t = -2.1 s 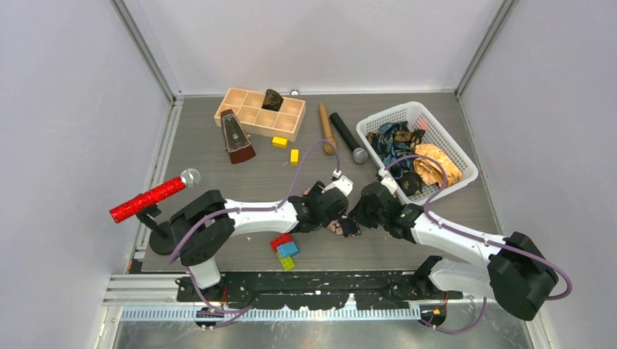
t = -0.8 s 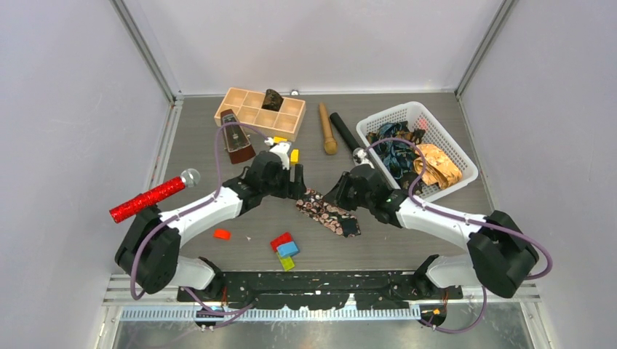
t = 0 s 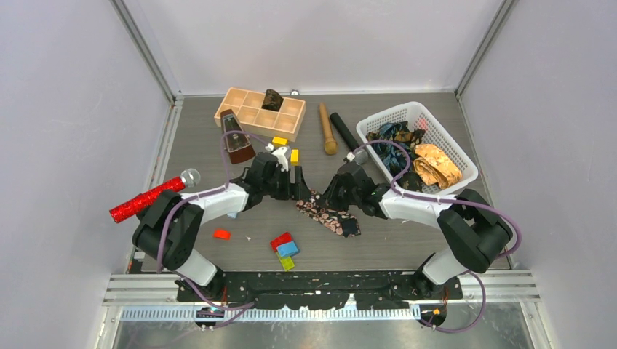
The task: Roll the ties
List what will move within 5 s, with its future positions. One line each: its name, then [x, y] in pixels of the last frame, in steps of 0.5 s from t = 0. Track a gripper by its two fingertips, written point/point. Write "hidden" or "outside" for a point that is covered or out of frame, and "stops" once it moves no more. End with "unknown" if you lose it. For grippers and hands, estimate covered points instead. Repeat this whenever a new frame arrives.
robot's left gripper: [293, 193]/[311, 193] [298, 196]/[314, 196] [303, 200]/[317, 201] [308, 201]/[317, 201] [309, 202]/[318, 204] [306, 198]/[316, 203] [301, 195]/[309, 201] [304, 196]/[313, 205] [304, 200]/[316, 214] [308, 202]/[320, 217] [310, 206]/[322, 221]
robot's right gripper: [317, 203]/[319, 204] [321, 207]/[323, 208] [323, 210]/[325, 211] [323, 210]/[325, 211] [339, 208]/[342, 210] [348, 210]/[351, 212] [352, 209]/[355, 211] [353, 210]/[356, 212] stops

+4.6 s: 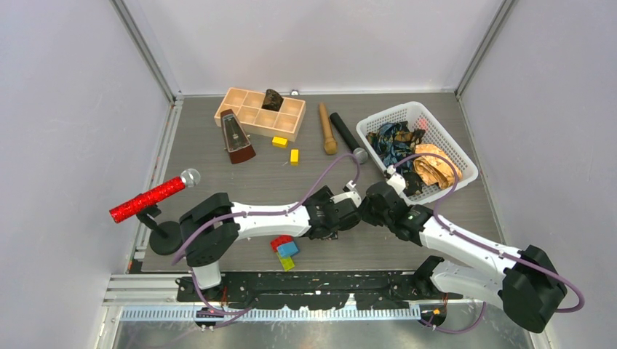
robot's left gripper: [308, 203]/[320, 218] [311, 207]/[323, 223] [316, 215]/[329, 230] [321, 218]/[333, 232] [319, 212]/[333, 227] [308, 196]/[325, 208] [290, 197]/[306, 204] [277, 198]/[293, 201] [256, 197]/[277, 194] stops
robot's right gripper: [355, 210]/[359, 212] [357, 212]/[360, 214] [358, 212]/[362, 214] [360, 213]/[363, 215] [361, 209]/[366, 211] [354, 205]/[367, 213] [342, 211]/[352, 217] [325, 192]/[349, 196] [305, 209]/[327, 198] [302, 220]/[323, 206] [305, 230]/[325, 213]

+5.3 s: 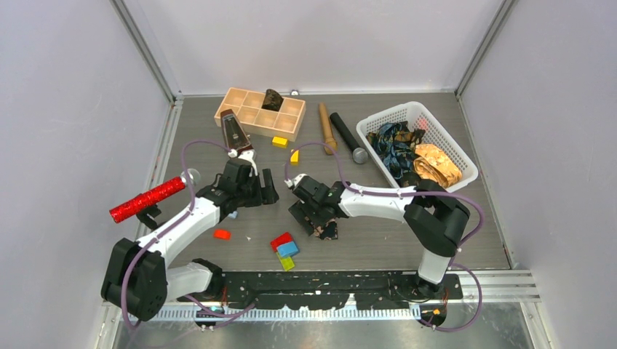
wooden compartment tray: [260, 113] [260, 113] [260, 113] [260, 113] [260, 113] [261, 114] [269, 123] [285, 138] [290, 143] stops
dark brown rolled tie: [273, 99] [273, 99] hidden hidden hidden hidden hidden hidden hidden [304, 135] [304, 135]
yellow brick: [294, 156] [294, 156] [294, 156] [294, 156] [294, 156] [294, 156] [294, 161] [296, 181] [296, 187] stops
robot's left gripper: [257, 199]/[277, 196] [256, 200]/[277, 197] [258, 193]/[279, 190] [287, 136]/[301, 135] [294, 116]/[307, 116] [294, 126]/[307, 126] [302, 145]/[314, 146] [316, 170]/[328, 172] [306, 161]/[324, 164] [293, 202]/[310, 204] [299, 209]/[315, 213]
robot's right gripper: [308, 229]/[326, 214] [310, 229]/[325, 216] [305, 217]/[327, 201] [320, 184]/[349, 176] [341, 197]/[370, 191] [343, 199]/[371, 194] [343, 202]/[372, 197] [347, 203]/[375, 200] [347, 208]/[373, 215] [337, 222]/[357, 236] [332, 223]/[347, 241]

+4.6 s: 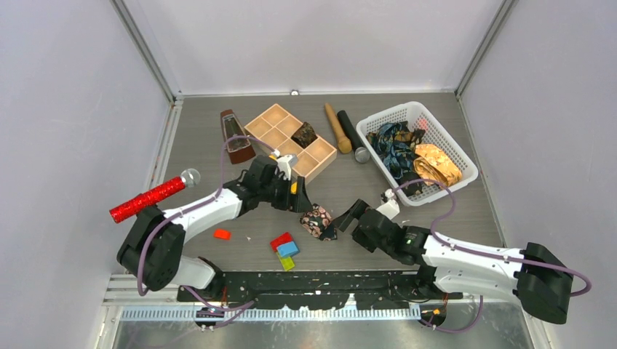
black floral tie: [319, 222] [319, 222] [319, 222] [319, 223] [317, 223] [316, 223] [315, 225] [321, 225] [327, 217] [320, 189] [312, 169]
robot's left gripper: [296, 205]/[312, 208] [299, 210]/[315, 214] [299, 219]/[314, 223] [300, 221]/[314, 225] [300, 221]/[314, 225] [300, 222]/[314, 225] [300, 218]/[315, 222] [288, 201]/[305, 203] [278, 198]/[296, 199] [267, 200]/[287, 200] [263, 199]/[283, 199]
robot's right gripper: [334, 222]/[353, 236] [332, 223]/[346, 241] [324, 220]/[337, 240] [322, 218]/[334, 237] [312, 213]/[322, 230] [313, 216]/[319, 228] [317, 221]/[322, 228] [326, 223]/[332, 229] [333, 214]/[340, 220] [327, 183]/[333, 190] [313, 165]/[319, 172]

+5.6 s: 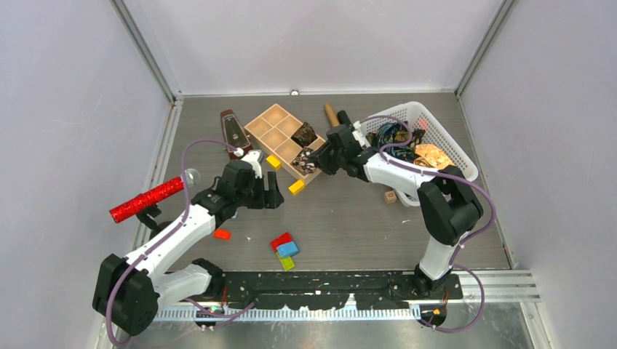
robot's left gripper: [263, 198]/[283, 199] [262, 198]/[282, 199] [262, 198]/[282, 198] [261, 197]/[281, 197] [260, 197]/[280, 197] [260, 197]/[280, 198] [259, 198]/[280, 199] [259, 199]/[279, 199] [259, 198]/[280, 198] [273, 172]/[288, 171] [274, 166]/[288, 164]
robot's right gripper: [310, 158]/[316, 164] [310, 157]/[318, 165] [308, 155]/[318, 165] [307, 159]/[314, 167] [307, 159]/[313, 167] [305, 157]/[312, 167] [304, 150]/[316, 166] [308, 150]/[322, 167] [314, 152]/[330, 166] [327, 149]/[338, 156] [308, 138]/[325, 141]

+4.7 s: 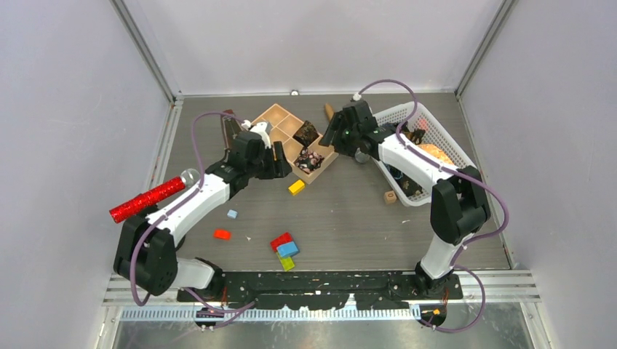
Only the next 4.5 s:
robot's left gripper: [276, 169]/[291, 168] [274, 166]/[289, 164] [273, 166]/[288, 164] [273, 166]/[287, 164] [273, 167]/[287, 165] [272, 167]/[286, 165] [272, 167]/[286, 165] [271, 165]/[286, 163] [269, 165]/[284, 163] [250, 173]/[270, 171]
robot's right gripper: [320, 144]/[335, 150] [307, 145]/[324, 146] [302, 149]/[317, 149] [308, 154]/[312, 153] [308, 155]/[311, 155] [309, 157]/[312, 157] [308, 157]/[314, 157] [303, 154]/[316, 155] [312, 139]/[330, 140] [353, 163]/[376, 165]

